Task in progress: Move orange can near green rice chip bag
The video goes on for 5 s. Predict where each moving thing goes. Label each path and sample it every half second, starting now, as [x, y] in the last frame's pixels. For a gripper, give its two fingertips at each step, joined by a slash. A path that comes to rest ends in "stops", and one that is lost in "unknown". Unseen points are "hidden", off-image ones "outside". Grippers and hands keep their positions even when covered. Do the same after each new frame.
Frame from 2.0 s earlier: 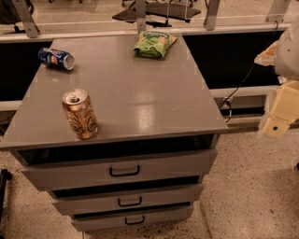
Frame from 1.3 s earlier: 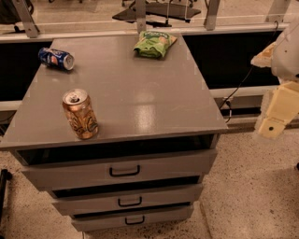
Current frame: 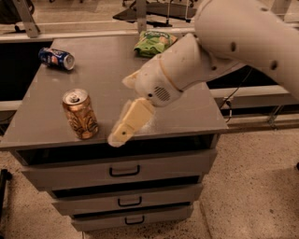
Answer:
orange can: [80, 114] [80, 114] [80, 114] [80, 114] [80, 114] [91, 100] [101, 86] [102, 79] [103, 74] [129, 39] [146, 18]
robot gripper with yellow fingers: [114, 143]/[124, 82] [92, 144]/[103, 85] [82, 141]/[94, 86] [77, 137]/[90, 90] [71, 135]/[80, 98] [82, 115]/[90, 87] [92, 94]/[100, 76] [93, 85]/[101, 69] [94, 80]/[102, 64] [120, 46]/[129, 27] [137, 23]/[146, 10]

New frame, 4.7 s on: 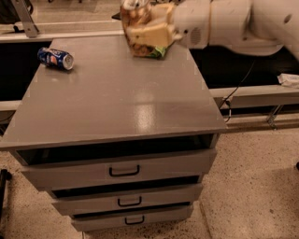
orange can: [138, 27] [150, 14] [163, 1] [170, 4] [181, 11] [183, 23] [180, 34] [177, 38] [173, 42] [171, 46] [176, 48]
robot gripper with yellow fingers: [129, 34]/[138, 15] [141, 17]/[150, 7] [154, 0]/[162, 0] [162, 5]/[170, 1] [172, 19]/[182, 5] [174, 30]/[183, 16] [171, 39]/[181, 27] [168, 42]/[178, 31] [164, 45]/[174, 35] [158, 49]/[175, 36] [155, 52]/[190, 33]

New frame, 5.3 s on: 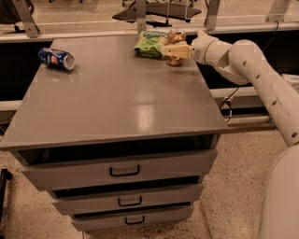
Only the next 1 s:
robot gripper with yellow fingers: [162, 50]/[199, 31] [177, 46]/[215, 25] [201, 39]/[238, 15]

